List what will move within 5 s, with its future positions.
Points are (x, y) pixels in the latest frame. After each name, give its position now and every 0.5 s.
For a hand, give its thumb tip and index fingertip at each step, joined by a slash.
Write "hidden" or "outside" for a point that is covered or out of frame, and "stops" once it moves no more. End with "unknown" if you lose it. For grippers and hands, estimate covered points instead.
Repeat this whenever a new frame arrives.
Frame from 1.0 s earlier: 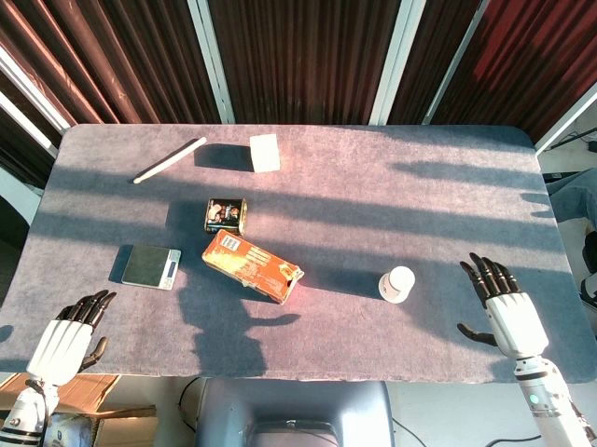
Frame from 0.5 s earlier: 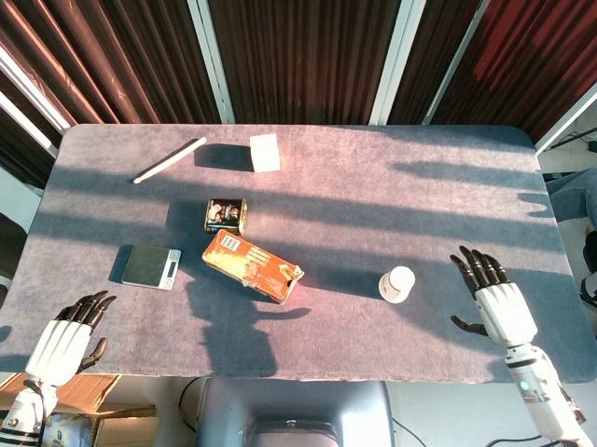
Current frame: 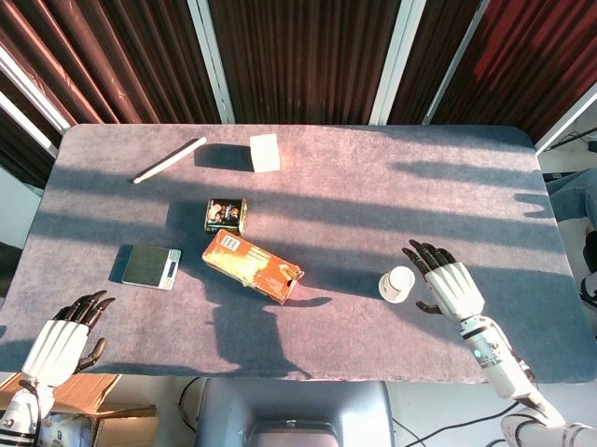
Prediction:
white paper cup: (396, 285) (395, 283) (388, 280) (369, 295) (367, 306) (376, 302) (378, 301) (382, 302) (377, 302) (374, 304) (384, 308)
right robot hand: (417, 304)/(403, 249) (405, 293)/(393, 255) (399, 289)/(390, 257) (384, 302)/(376, 270) (383, 311)/(371, 282) (398, 316)/(379, 266) (393, 317)/(367, 271) (389, 319)/(367, 282) (382, 318)/(367, 285) (378, 321)/(365, 288) (389, 326)/(374, 291)

